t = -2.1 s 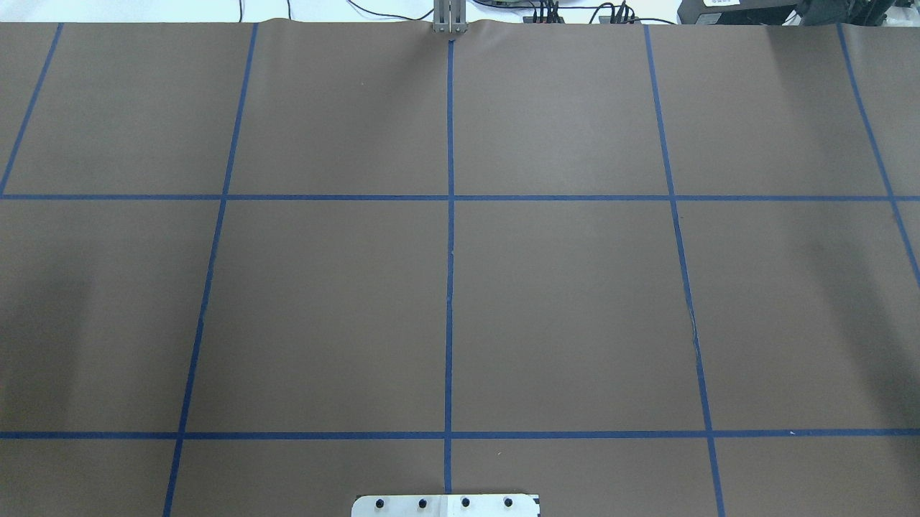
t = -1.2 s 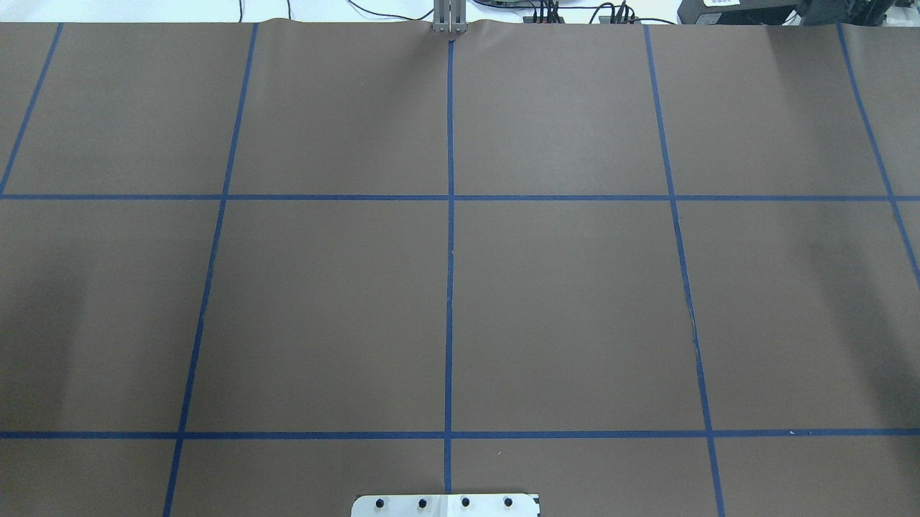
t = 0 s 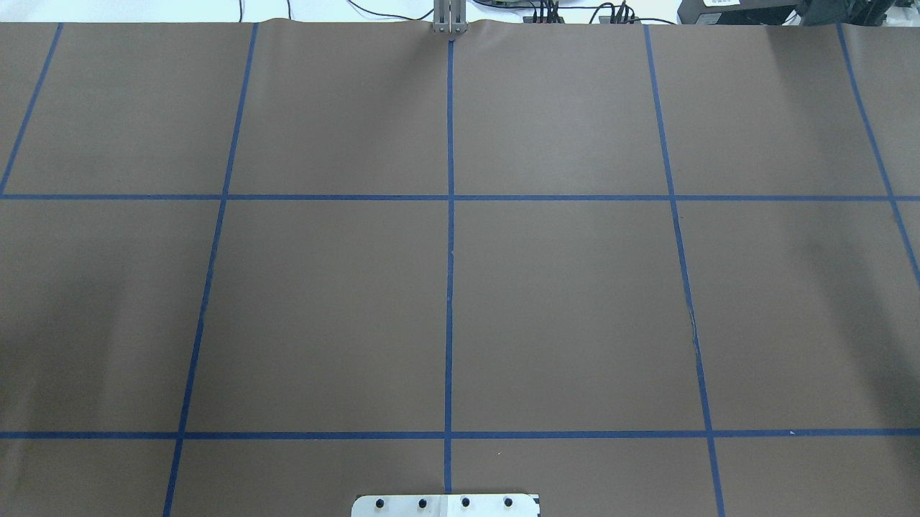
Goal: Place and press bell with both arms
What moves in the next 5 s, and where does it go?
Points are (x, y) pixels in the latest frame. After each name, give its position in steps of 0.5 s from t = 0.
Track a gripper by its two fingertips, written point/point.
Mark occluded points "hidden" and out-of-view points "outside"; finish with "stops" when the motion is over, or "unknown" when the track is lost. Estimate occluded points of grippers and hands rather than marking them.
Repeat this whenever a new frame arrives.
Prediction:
light blue bell: hidden hidden (20, 361) (131, 274) (262, 216) (358, 201) (388, 205) (411, 211) (435, 217) stops
robot's left gripper: outside outside outside/(27, 363) (103, 263)/(142, 269) (253, 210)/(294, 210) (371, 202)/(409, 199) (410, 212)/(446, 207) (416, 218)/(450, 214) (410, 214)/(460, 207) (388, 167)/(441, 159) (263, 125)/(318, 123)
robot's right gripper: outside outside outside outside outside outside outside outside outside outside (900, 146)/outside

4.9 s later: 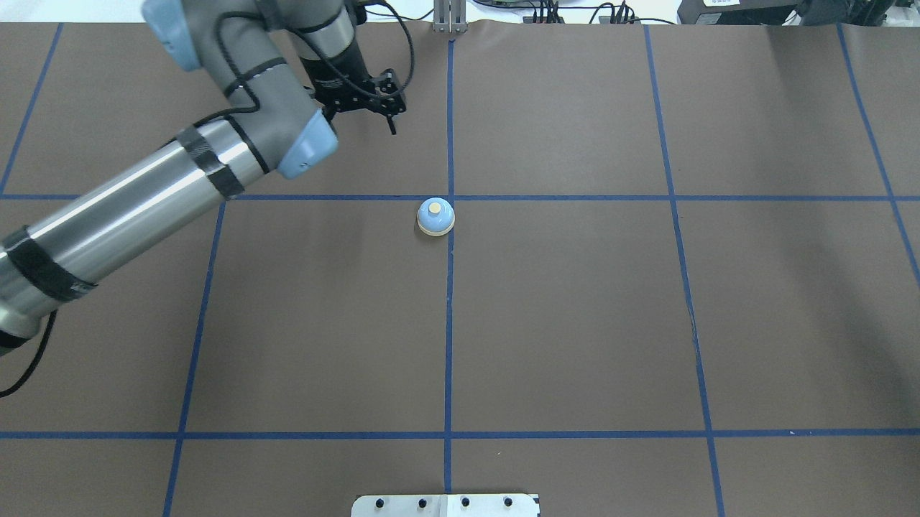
robot's left gripper: (279, 129)/(334, 125) (85, 109)/(141, 119) outside outside outside outside outside outside outside outside outside
robot's right gripper: (909, 151)/outside (788, 112)/(840, 112) (645, 131)/(701, 129) (528, 160)/(586, 156) (441, 186)/(489, 181) (434, 199)/(437, 199) (431, 201)/(431, 201) (436, 211)/(436, 211) (434, 216)/(434, 216) (424, 201)/(424, 201) (447, 159)/(457, 159)

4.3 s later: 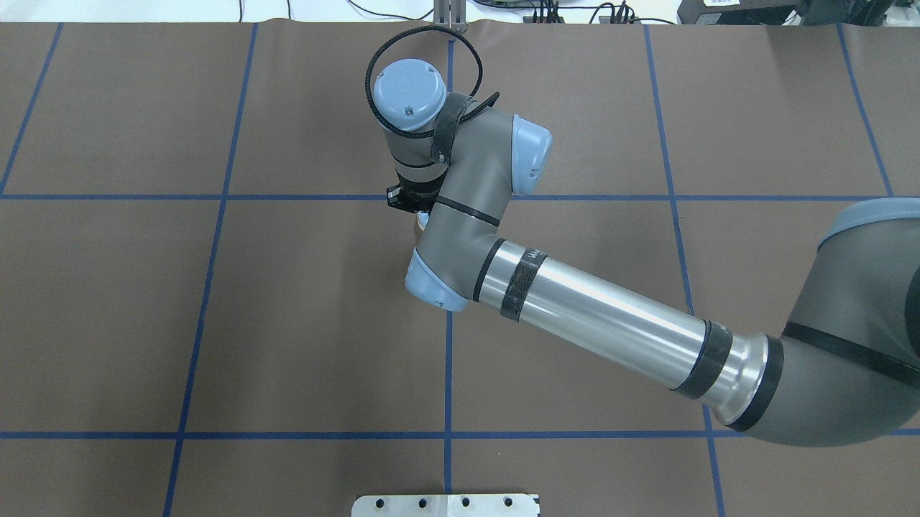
robot's right gripper: (430, 213)/(430, 213) (426, 178)/(426, 178) (497, 127)/(532, 127) (704, 72)/(755, 68) (892, 129)/outside outside outside stops

